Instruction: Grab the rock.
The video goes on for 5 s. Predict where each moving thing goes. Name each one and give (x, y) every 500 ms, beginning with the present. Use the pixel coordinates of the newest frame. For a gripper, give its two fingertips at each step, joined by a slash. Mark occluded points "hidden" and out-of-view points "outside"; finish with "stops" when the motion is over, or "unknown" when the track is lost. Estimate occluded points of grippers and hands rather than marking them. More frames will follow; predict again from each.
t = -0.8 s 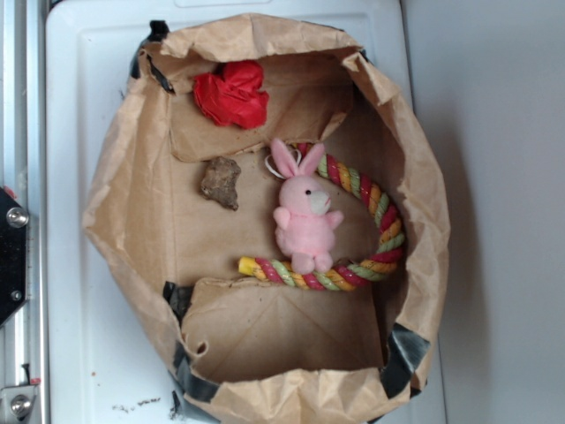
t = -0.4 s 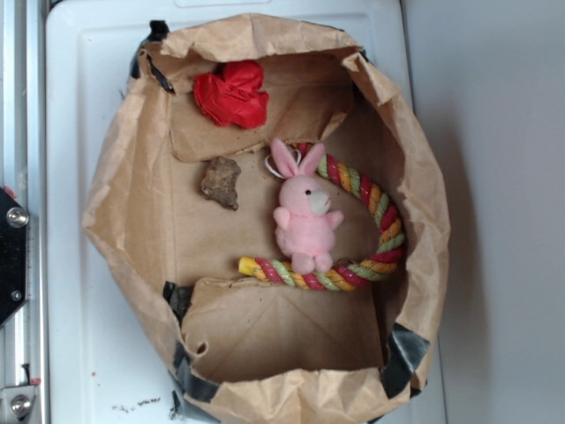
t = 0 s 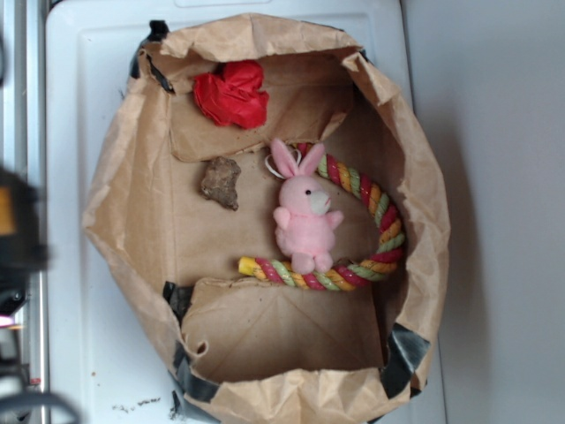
black robot gripper: outside (231, 305)/(237, 146) (255, 285)/(260, 146) (262, 269)/(268, 148) (261, 266)/(268, 148) (262, 265)/(269, 146) (267, 264)/(274, 151) (275, 263)/(280, 160) (274, 258)/(279, 158) (267, 245)/(271, 146) (260, 233)/(263, 134)

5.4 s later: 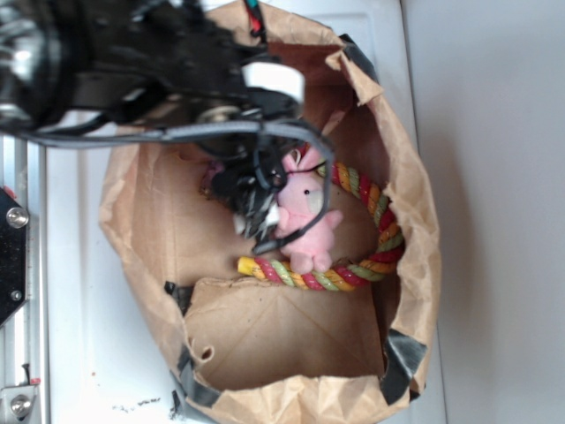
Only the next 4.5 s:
black robot gripper: (254, 223)/(256, 124) (227, 224)/(227, 126) (210, 224)/(210, 130) (214, 231)/(210, 136) (217, 237)/(210, 141) (225, 235)/(211, 149) (233, 232)/(212, 158) (234, 222)/(215, 168) (231, 215)/(220, 177) (231, 221)/(222, 181)

